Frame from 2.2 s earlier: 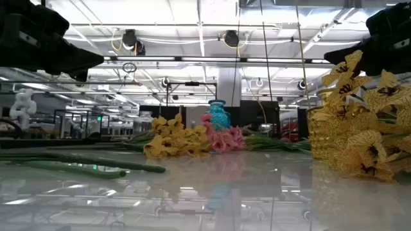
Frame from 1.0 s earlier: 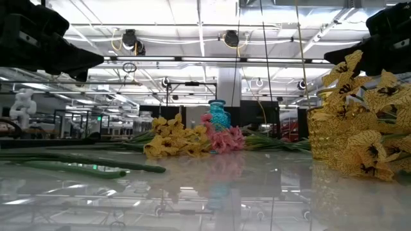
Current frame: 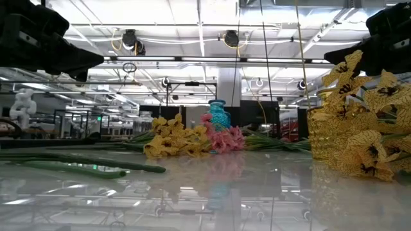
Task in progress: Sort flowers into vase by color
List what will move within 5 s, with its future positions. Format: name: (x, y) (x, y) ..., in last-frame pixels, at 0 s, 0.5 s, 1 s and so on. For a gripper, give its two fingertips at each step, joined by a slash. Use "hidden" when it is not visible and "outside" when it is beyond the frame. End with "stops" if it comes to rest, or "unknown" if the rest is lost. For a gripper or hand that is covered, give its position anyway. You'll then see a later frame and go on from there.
robot's left gripper: (102, 62)/(101, 62) (102, 62)/(101, 62) (102, 62)/(101, 62) (102, 62)/(101, 62) (102, 62)/(101, 62) (103, 62)/(102, 62) (110, 60)/(109, 59) (111, 62)/(111, 62) (112, 62)/(112, 62) outside (156, 15)/(156, 14)
robot's right gripper: (323, 58)/(323, 58) (323, 58)/(323, 58) (323, 58)/(323, 58) (321, 59)/(321, 59) (321, 59)/(321, 59) (318, 56)/(318, 56) (318, 45)/(318, 45) outside (295, 5)/(295, 5) (290, 19)/(290, 19) (276, 44)/(276, 44)

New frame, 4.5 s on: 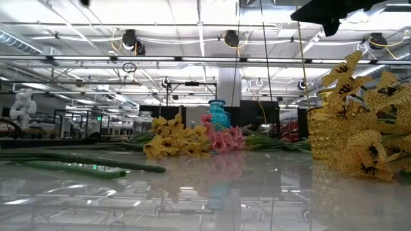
pink flower bunch: (260, 140) (260, 140) (260, 140) (260, 140) (260, 140) (260, 138) (262, 103) (267, 38) (264, 6) (250, 10) (244, 14)
robot's left gripper: outside (156, 15)/(156, 14) (166, 23)/(166, 22) (165, 23)/(165, 23) (166, 23)/(166, 22) (166, 23)/(166, 22) (165, 23)/(165, 23) (167, 18)/(167, 17) (190, 18)/(190, 17) (207, 15)/(208, 12) (220, 25)/(222, 16)
robot's right gripper: (290, 19)/(290, 19) (276, 44)/(276, 44) (275, 95)/(276, 95) (285, 121)/(291, 122) (281, 137)/(288, 137) (281, 149)/(283, 148) (281, 114)/(281, 114) (279, 40)/(279, 41) (263, 14)/(263, 15) (243, 8)/(243, 9) (237, 4)/(237, 5)

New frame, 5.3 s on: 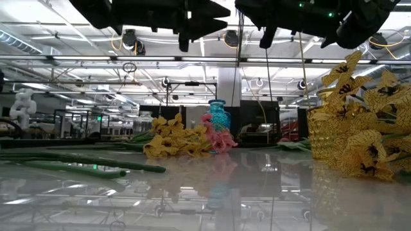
pink flower bunch: (241, 16) (238, 17) (236, 21) (236, 23) (237, 25) (233, 22) (228, 16) (224, 13) (225, 15) (225, 17) (224, 20)
robot's left gripper: (227, 24)/(229, 13) (237, 24)/(244, 4) (239, 24)/(246, 5) (238, 20)/(241, 10) (239, 17)/(239, 16) (236, 11)/(236, 10) outside outside outside outside outside
robot's right gripper: (236, 3)/(236, 5) outside/(231, 0) (226, 1)/(226, 2) (225, 4)/(225, 6) (225, 4)/(225, 6) outside/(233, 11) (230, 10)/(229, 27) (223, 16)/(222, 32) (218, 16)/(218, 25) (217, 23)/(217, 24) (218, 31)/(218, 32)

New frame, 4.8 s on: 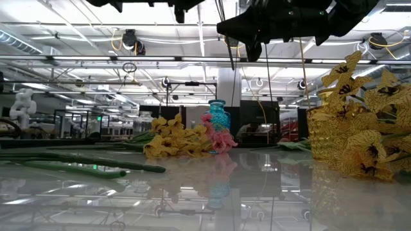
pink flower bunch: (224, 19) (223, 22) (223, 22) (223, 23) (223, 23) (219, 23) (201, 21) (169, 25) (155, 25) (152, 22) (150, 19)
robot's left gripper: outside outside outside outside outside outside (195, 6)/(195, 5) (161, 13)/(161, 12) (154, 32)/(155, 31) (148, 17)/(148, 16) (150, 12)/(150, 11)
robot's right gripper: (217, 29)/(217, 29) (218, 32)/(218, 33) (218, 33)/(218, 33) (218, 34)/(218, 34) (218, 36)/(218, 36) (218, 37)/(219, 40) (225, 33)/(228, 44) (231, 32)/(234, 43) (232, 36)/(234, 47) (233, 39)/(235, 48) (230, 25)/(232, 31)

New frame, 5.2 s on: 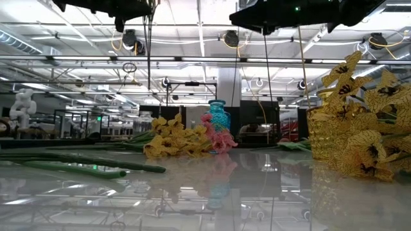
pink flower bunch: (149, 18) (150, 29) (152, 41) (151, 50) (148, 59) (148, 61) (148, 62) (144, 69) (143, 72) stops
robot's left gripper: (150, 13)/(150, 12) (151, 33)/(151, 33) (155, 50)/(155, 50) (152, 64)/(153, 62) (145, 73)/(149, 70) (140, 79)/(146, 73) (133, 70)/(138, 64) (109, 63)/(111, 51) (102, 59)/(101, 43) (121, 73)/(117, 58) (144, 76)/(142, 67)
robot's right gripper: (230, 17)/(232, 21) (230, 18)/(232, 20) (230, 20)/(232, 22) (230, 22)/(232, 24) (230, 22)/(232, 25) (230, 22)/(232, 25) (230, 24)/(232, 27) (230, 24)/(232, 27) (230, 24)/(232, 28) (235, 46)/(236, 50) (251, 33)/(249, 40)

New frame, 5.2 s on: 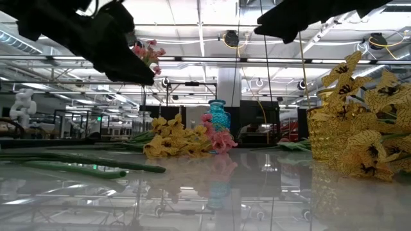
pink flower bunch: (200, 138) (200, 138) (200, 138) (201, 138) (202, 138) (196, 114) (178, 60) (163, 16) (157, 15) (151, 13) (150, 12)
robot's left gripper: (154, 83)/(155, 77) (180, 95)/(186, 95) (174, 112)/(178, 113) (183, 135)/(186, 140) (179, 144)/(180, 145) (185, 121)/(185, 121) (179, 46)/(179, 46) outside outside outside outside
robot's right gripper: (256, 22)/(254, 31) (256, 22)/(254, 31) (256, 22)/(254, 30) (256, 21)/(254, 29) (256, 21)/(254, 29) (256, 22)/(254, 30) (256, 22)/(254, 31) (234, 9)/(234, 19) outside/(183, 10) outside outside

